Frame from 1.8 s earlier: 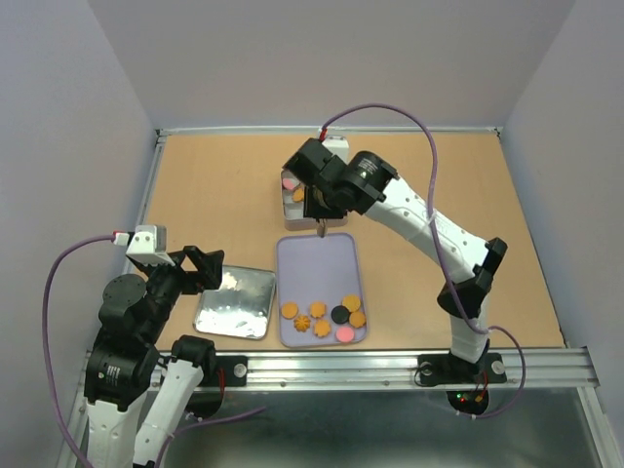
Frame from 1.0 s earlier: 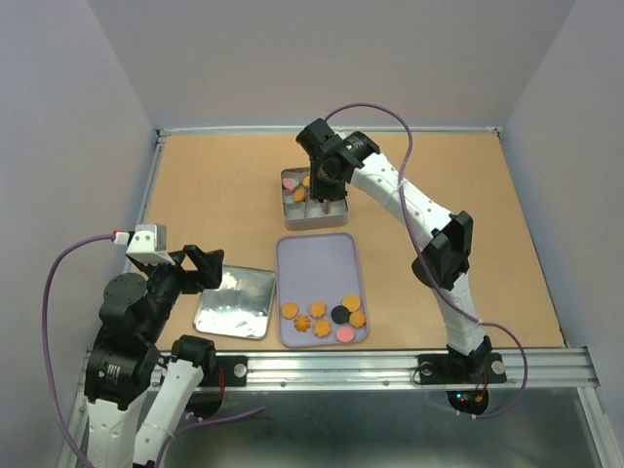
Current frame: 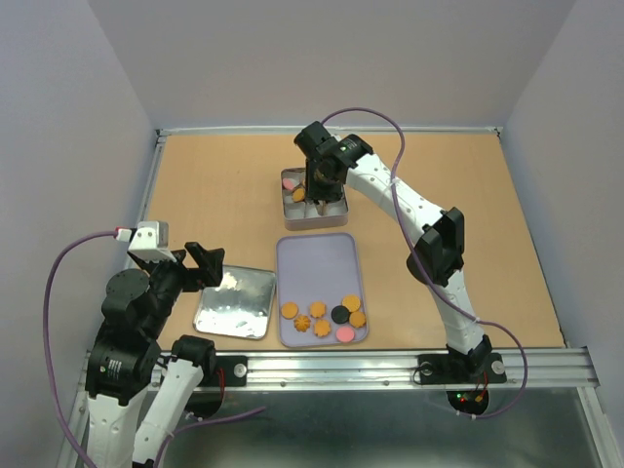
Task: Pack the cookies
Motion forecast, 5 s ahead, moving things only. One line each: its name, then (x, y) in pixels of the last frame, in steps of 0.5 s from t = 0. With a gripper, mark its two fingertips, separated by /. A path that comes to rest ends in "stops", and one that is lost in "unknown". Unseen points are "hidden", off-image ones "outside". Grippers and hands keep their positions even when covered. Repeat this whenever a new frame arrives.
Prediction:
metal tongs: (317, 198) (320, 196) (322, 194) (334, 197) (340, 245) (334, 294) (331, 323) (334, 319) (334, 314) (334, 318) (331, 306)
robot's right gripper: (314, 200)/(325, 201) (317, 199)/(329, 200) (319, 198)/(333, 199) (326, 202)/(341, 203) (342, 249)/(358, 249) (332, 319)/(347, 316) (328, 334)/(344, 331) (337, 331)/(353, 328) (335, 320)/(351, 317) (334, 325)/(350, 322) (336, 325)/(347, 322)

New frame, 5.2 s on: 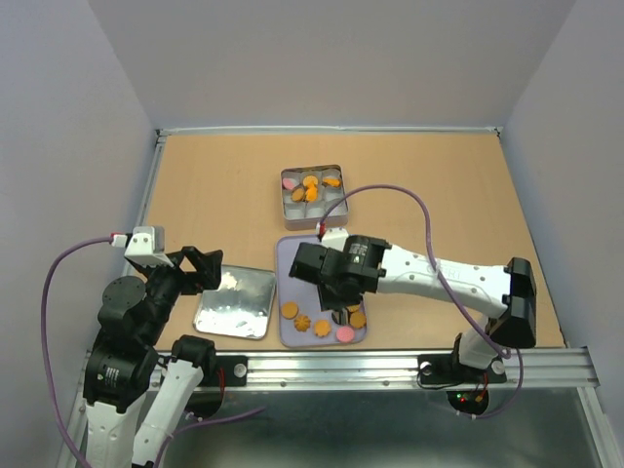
metal tongs: (330, 293) (336, 197) (337, 197) (337, 196) (333, 194) (334, 188) (332, 215) (326, 287) (318, 321) (314, 327) (310, 329)
robot's right gripper: (330, 304)/(340, 302) (332, 204)/(342, 204) (339, 202)/(349, 203) (334, 201)/(343, 201) (329, 200)/(346, 200) (329, 199)/(346, 199) (339, 195)/(354, 196) (328, 303)/(341, 300) (316, 331)/(329, 327) (313, 337)/(327, 332) (308, 339)/(323, 333)

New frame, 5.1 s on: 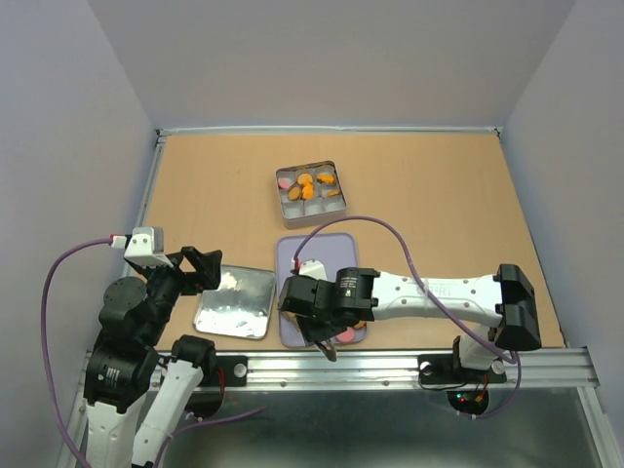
metal tongs: (309, 330) (311, 333) (313, 339) (315, 345) (315, 348) (310, 319) (306, 294) (304, 304) (304, 311) (307, 314) (302, 245)
robot's right gripper: (307, 339)/(322, 333) (309, 342)/(323, 336) (311, 350)/(325, 343) (314, 360)/(327, 353) (316, 357)/(328, 351) (310, 329)/(321, 325) (307, 303)/(322, 298) (301, 318)/(317, 312) (303, 321)/(318, 315) (310, 324)/(320, 320) (297, 254)/(308, 252)

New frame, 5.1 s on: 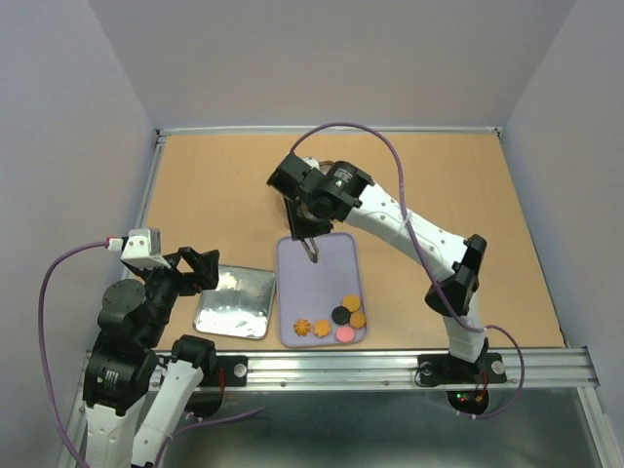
metal tongs: (301, 227) (301, 217) (301, 219) (301, 220) (301, 220) (318, 219) (325, 318) (320, 336) (318, 341) (318, 349) (315, 331)
robot's right gripper: (297, 237)/(308, 235) (302, 220)/(312, 218) (301, 226)/(311, 224) (303, 233)/(315, 230) (302, 232)/(317, 229) (314, 231)/(330, 229) (327, 330)/(342, 324) (318, 346)/(333, 340) (315, 353)/(331, 346) (316, 356)/(329, 351) (313, 350)/(326, 345)

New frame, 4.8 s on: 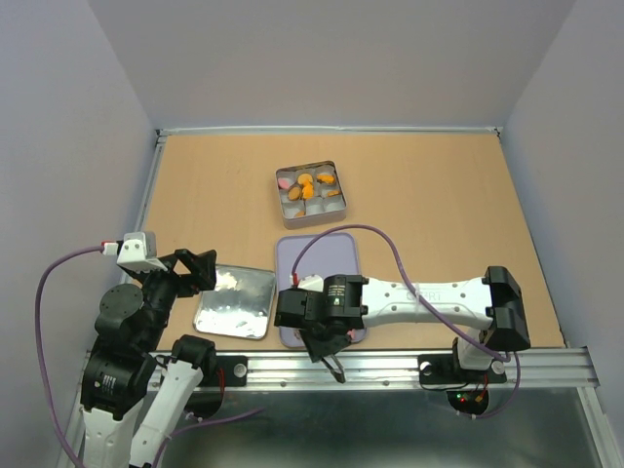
metal tongs: (319, 350) (309, 301) (310, 219) (320, 279) (325, 323) (330, 345) (336, 357) (333, 359) (334, 361) (334, 364) (331, 315)
robot's right gripper: (317, 357)/(330, 352) (307, 311)/(320, 307) (304, 233)/(320, 231) (331, 308)/(348, 304) (323, 332)/(341, 328) (327, 351)/(345, 346) (334, 366)/(352, 361) (329, 365)/(346, 360) (332, 371)/(350, 366) (335, 372)/(345, 369) (325, 328)/(337, 326)

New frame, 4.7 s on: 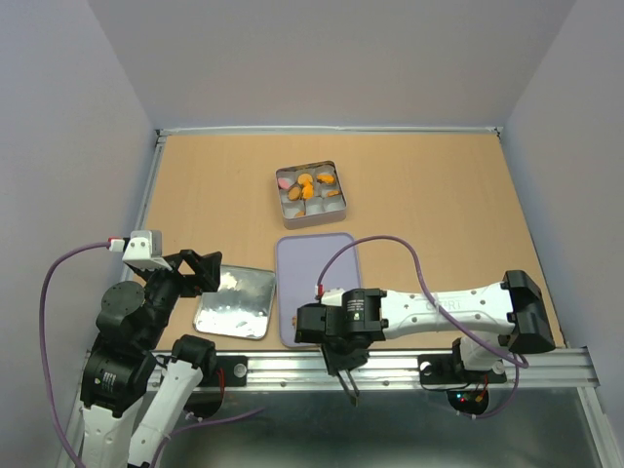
metal tongs: (334, 365) (328, 282) (324, 217) (324, 218) (325, 218) (328, 213) (330, 267) (325, 330) (314, 338) (310, 341) (309, 343)
orange flower-shaped cookie: hidden hidden (311, 190) (309, 196) (310, 206) stops
robot's right gripper: (334, 371)/(346, 368) (321, 269)/(333, 269) (329, 220)/(339, 219) (325, 225)/(335, 225) (322, 227)/(336, 225) (322, 225)/(337, 223) (314, 281)/(330, 276) (325, 348)/(340, 341) (312, 347)/(328, 341) (308, 356)/(324, 349) (310, 357)/(321, 352)

